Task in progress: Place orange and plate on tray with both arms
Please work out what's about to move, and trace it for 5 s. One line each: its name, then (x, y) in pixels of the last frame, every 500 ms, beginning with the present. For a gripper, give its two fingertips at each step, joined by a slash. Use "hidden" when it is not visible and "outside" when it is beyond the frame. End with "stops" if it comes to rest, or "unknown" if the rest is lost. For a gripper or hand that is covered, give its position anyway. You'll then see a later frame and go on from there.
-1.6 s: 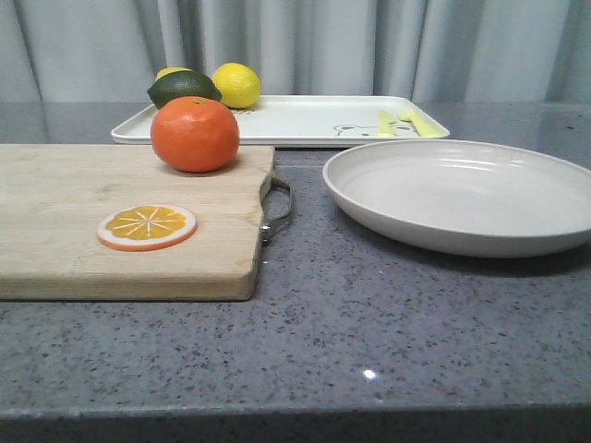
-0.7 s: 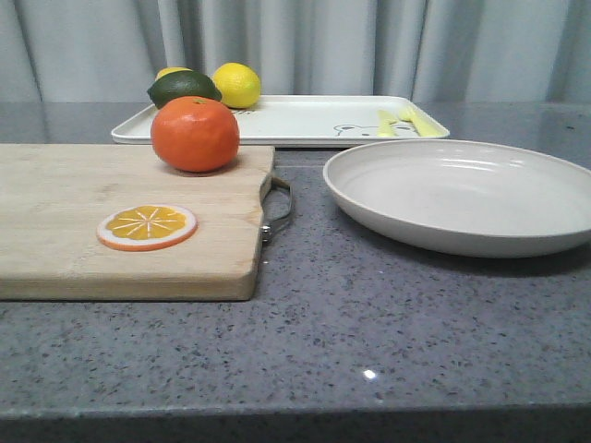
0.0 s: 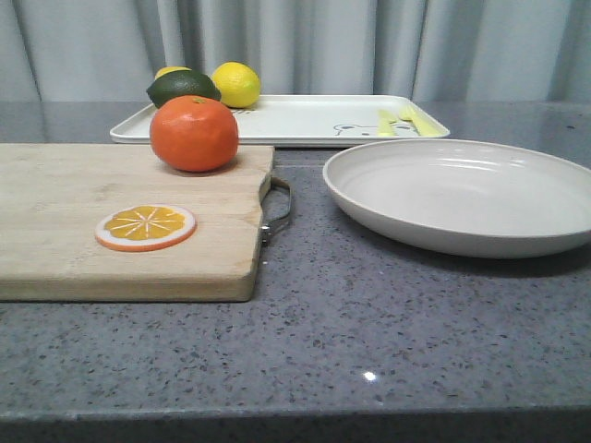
whole orange: (195, 134) (195, 134) (195, 134) (195, 134) (195, 134) (195, 134) (195, 134) (195, 134) (204, 128) (294, 119) (425, 131)
robot's left gripper: outside outside outside outside outside (131, 37)/(196, 23) (170, 95)/(233, 84) (167, 118)/(230, 107) (173, 123)/(222, 115) (252, 78)/(303, 68) (412, 133)/(474, 130)

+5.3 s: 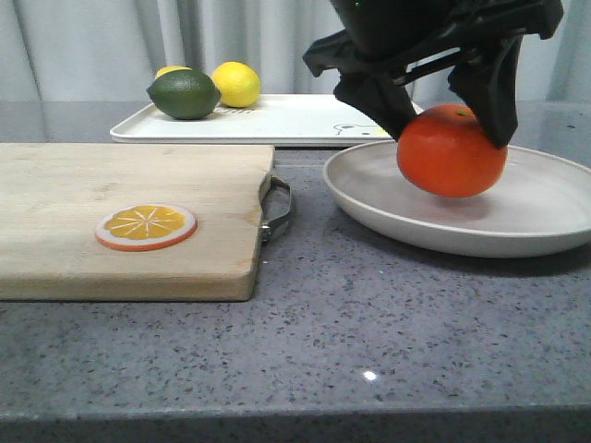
whole orange: (452, 150) (446, 169) (448, 169) (448, 169) (448, 169) (448, 169) (448, 169) (448, 169) (446, 169) (413, 116) (355, 83)
round white plate: (467, 197) (467, 197) (467, 197) (467, 197) (467, 197) (467, 197) (467, 197) (467, 197) (466, 197) (437, 140) (372, 104)
robot's left gripper: (421, 135)/(484, 132) (415, 132)/(493, 129) (410, 103)/(480, 98) (298, 27)/(321, 22) outside outside outside stops
robot's right gripper: outside outside outside outside outside outside (581, 151)/outside (577, 173)/outside (587, 175)/outside (543, 106)/(547, 107) (463, 64)/(466, 66)

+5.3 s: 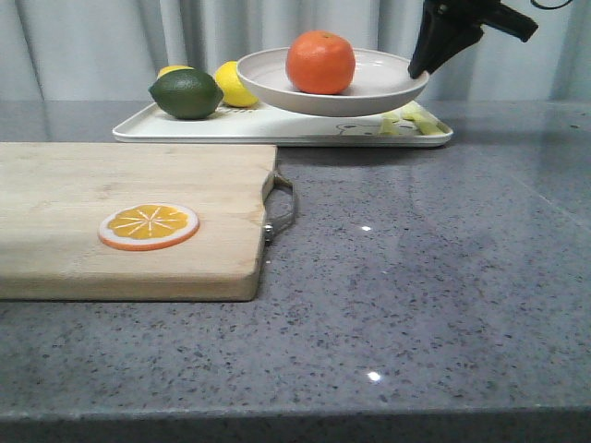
whole orange: (320, 64) (312, 82) (307, 89) (310, 97) (318, 105) stops
round white plate: (332, 82) (322, 97) (312, 97) (305, 103) (303, 113) stops
robot's right gripper: (421, 71)/(423, 72) (401, 91)/(404, 92) (390, 101)/(392, 102) (382, 101)/(386, 103) (376, 93)/(392, 100) (397, 62)/(397, 62) outside outside outside outside outside

